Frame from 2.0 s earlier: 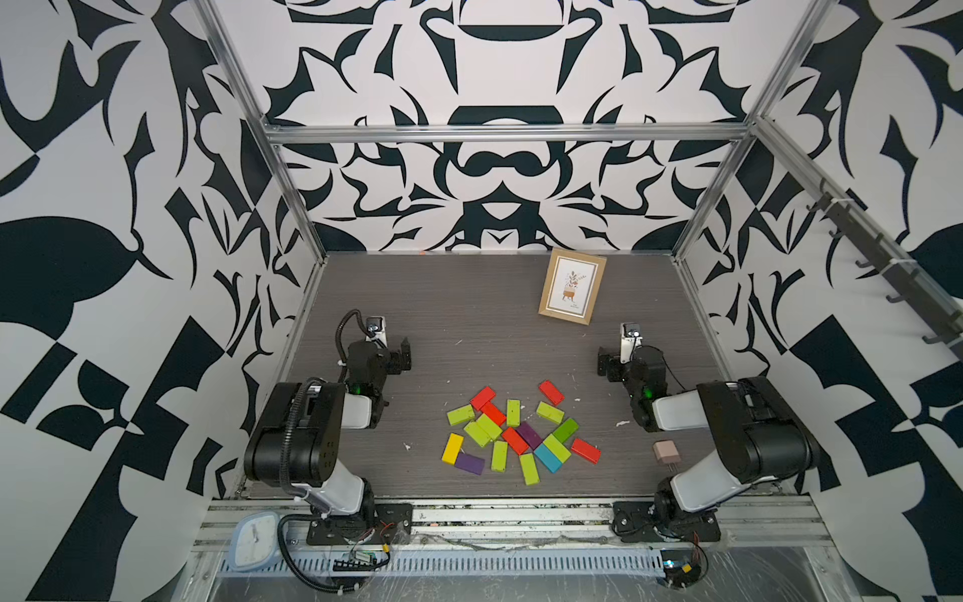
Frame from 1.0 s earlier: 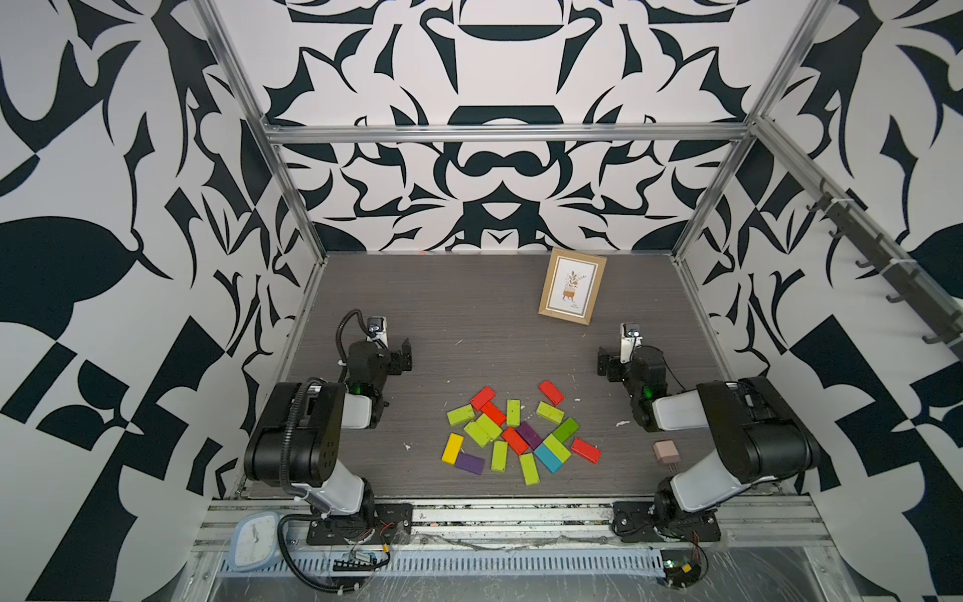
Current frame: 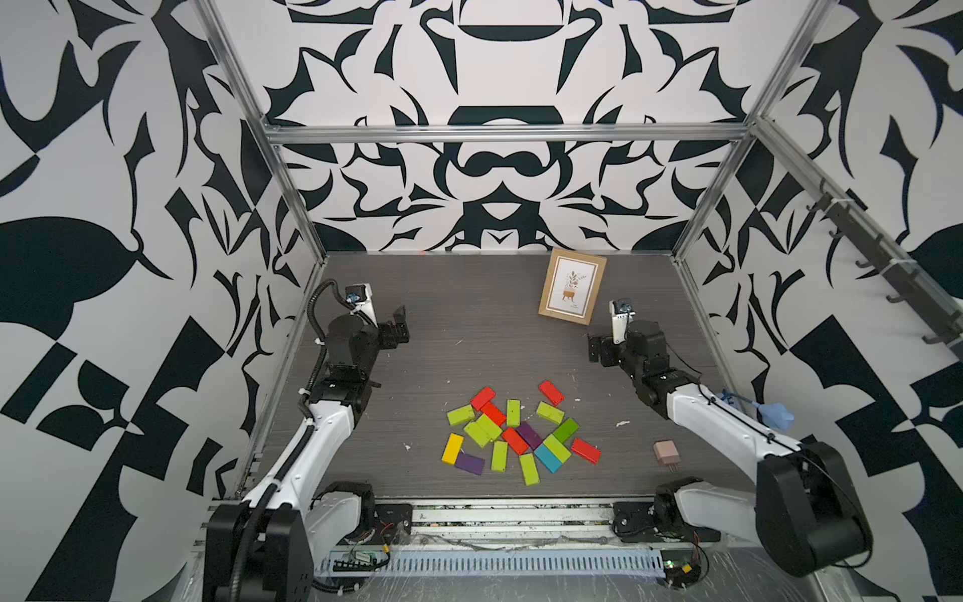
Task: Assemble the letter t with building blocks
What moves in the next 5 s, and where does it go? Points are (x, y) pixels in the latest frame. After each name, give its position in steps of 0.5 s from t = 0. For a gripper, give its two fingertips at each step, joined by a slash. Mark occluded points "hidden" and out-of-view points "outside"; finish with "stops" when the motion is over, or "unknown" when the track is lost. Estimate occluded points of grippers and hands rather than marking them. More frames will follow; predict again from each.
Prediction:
red block: (551, 391) (551, 391) (551, 391) (551, 391) hidden hidden hidden (583, 365) (592, 356) (587, 356) (584, 354)
robot's left gripper: (361, 310)/(402, 307) (371, 326)/(411, 323) (375, 332)/(415, 331) (378, 336)/(417, 335) (378, 340)/(417, 340) (377, 341)/(416, 340) (371, 341)/(411, 339) stops
robot's right gripper: (590, 335)/(627, 329) (559, 362)/(590, 349) (556, 392)/(579, 381) (550, 397)/(568, 389) (546, 396)/(562, 388) (544, 395)/(557, 389) (552, 388)/(562, 384) (584, 364)/(595, 363) (587, 354)/(597, 354) (581, 356)/(591, 356) (578, 353)/(588, 354)

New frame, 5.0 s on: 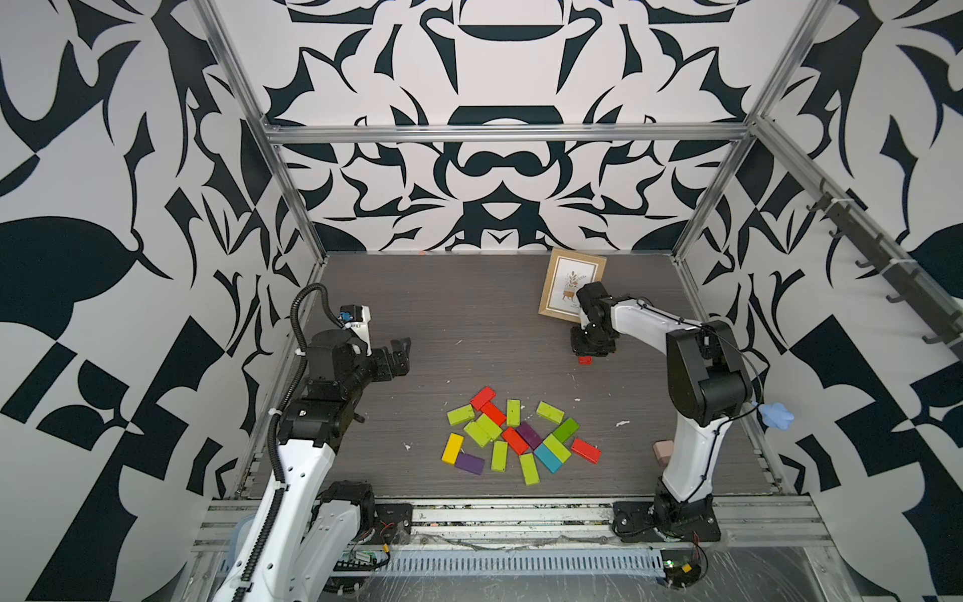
robot's right gripper: (578, 353)/(588, 354) (577, 354)/(586, 354) (572, 353)/(590, 354) (563, 340)/(587, 333) (544, 392)/(560, 372) (547, 419)/(558, 399) (547, 422)/(556, 404) (550, 420)/(553, 408) (549, 390)/(552, 376) (549, 420)/(552, 405) (549, 420)/(553, 404)

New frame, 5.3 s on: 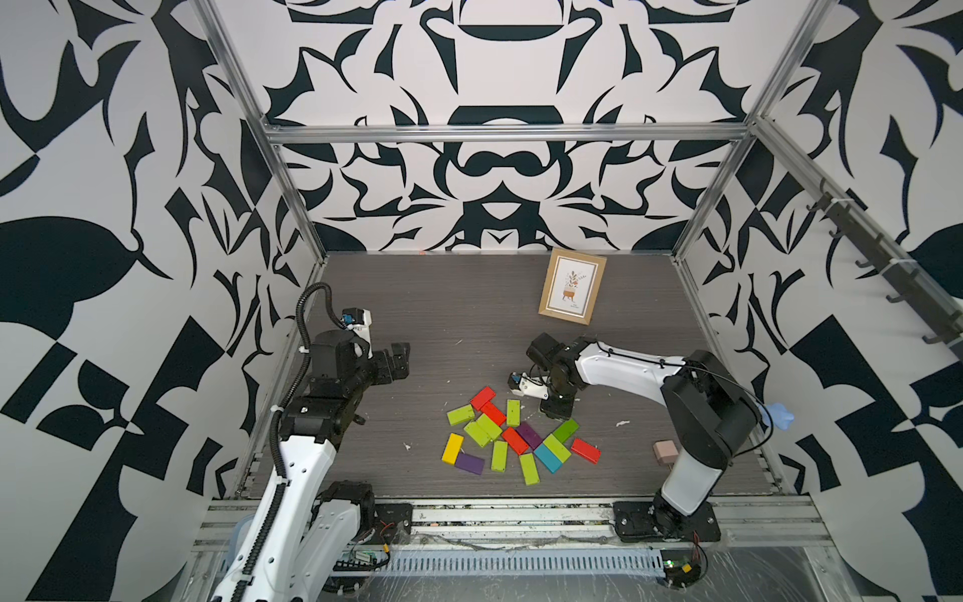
robot's right gripper: (550, 417)/(553, 406) (547, 402)/(548, 392) (555, 361)/(554, 351) (557, 364)/(555, 355) (560, 366)/(559, 358) stops

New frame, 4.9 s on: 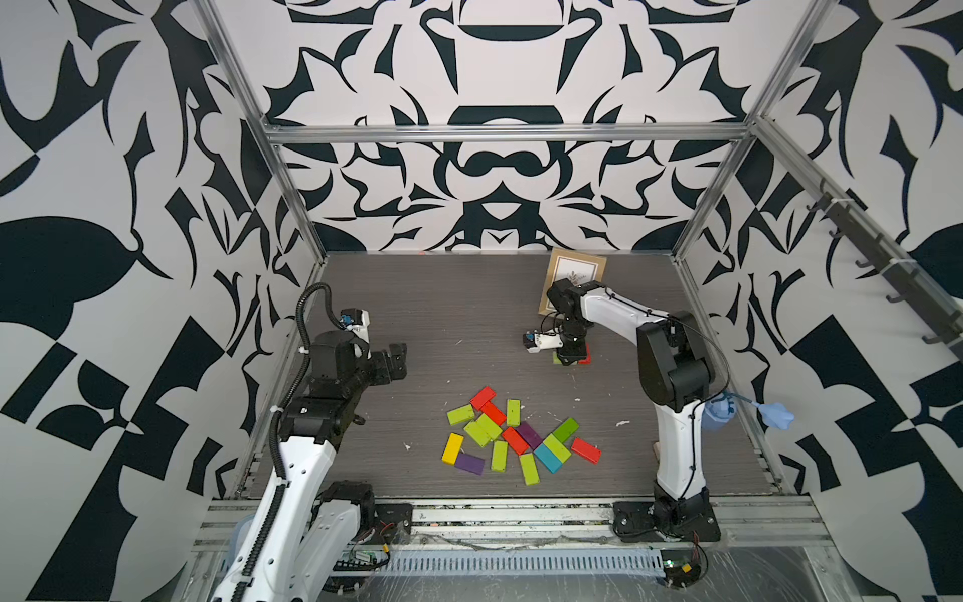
robot's right gripper: (566, 363)/(565, 355) (567, 363)/(566, 354) (567, 364)/(566, 352) (566, 365)/(565, 352) (563, 353)/(562, 335) (561, 349)/(562, 328) (569, 419)/(569, 398) (573, 434)/(574, 412) (569, 441)/(569, 419) (567, 442)/(566, 420) (562, 441)/(561, 419)

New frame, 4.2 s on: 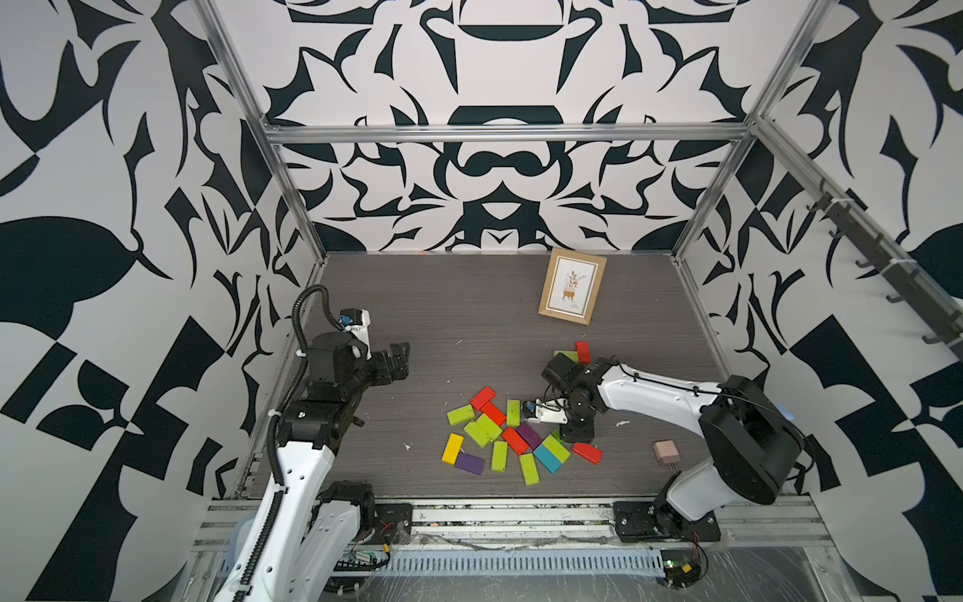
dark green block: (566, 430) (564, 429) (562, 427) (561, 424) hidden hidden (603, 361) stops
robot's right gripper: (568, 442)/(568, 420) (565, 442)/(564, 420) (559, 437)/(558, 417) (560, 431)/(559, 420) (588, 369)/(590, 359) (605, 354)/(605, 344) (606, 363)/(605, 353) stops

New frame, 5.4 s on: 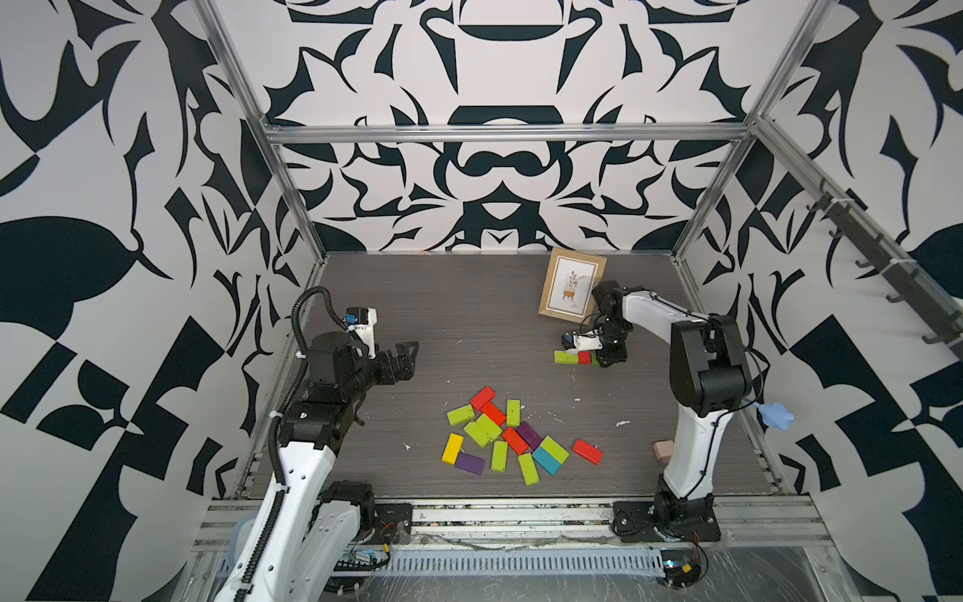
robot's right gripper: (602, 366)/(601, 357) (599, 364)/(598, 355) (597, 363)/(596, 354) (597, 365)/(596, 356) (597, 365)/(596, 356) (597, 366)/(596, 355) (597, 366)/(596, 353) (596, 366)/(596, 350) (592, 352)/(597, 332) (581, 353)/(601, 321) (577, 397)/(596, 368)

